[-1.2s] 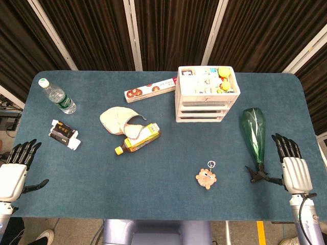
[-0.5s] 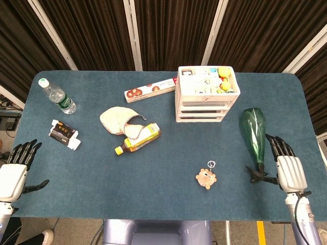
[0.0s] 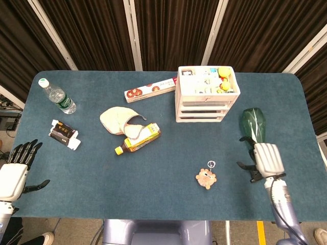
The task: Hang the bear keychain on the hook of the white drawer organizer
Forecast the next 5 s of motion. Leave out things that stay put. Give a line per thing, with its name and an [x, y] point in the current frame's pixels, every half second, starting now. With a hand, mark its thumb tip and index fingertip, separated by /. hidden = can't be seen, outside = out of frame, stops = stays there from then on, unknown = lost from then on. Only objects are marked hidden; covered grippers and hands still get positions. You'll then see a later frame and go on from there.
bear keychain: [206, 177] [206, 177] [206, 177] [206, 177] [206, 177] [206, 177] [206, 177] [205, 177] [205, 177] [205, 176] [204, 163]
right robot hand: [238, 163]/[240, 140] [218, 168]/[219, 152] [213, 170]/[214, 158] [210, 169]/[212, 159] [211, 168]/[212, 161] [212, 168]/[213, 165] [211, 167]/[212, 164] [209, 167]/[209, 161] [209, 167]/[211, 162] [208, 167]/[209, 160] [208, 157]/[210, 149]

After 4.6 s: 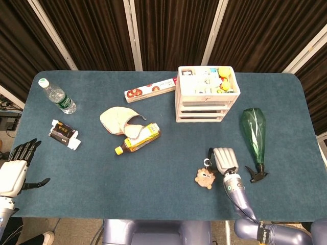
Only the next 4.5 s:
bear keychain: [205, 176] [204, 160] [200, 144] [198, 129] [198, 120] [198, 116] [200, 114] stops
right robot hand: [207, 167]/[209, 160] [208, 154]/[211, 146] [204, 138]/[208, 130] [202, 123]/[207, 115] [201, 114]/[206, 107] [201, 111]/[206, 104] [204, 109]/[209, 101] [206, 107]/[212, 100] [205, 111]/[211, 103] [209, 115]/[219, 98]

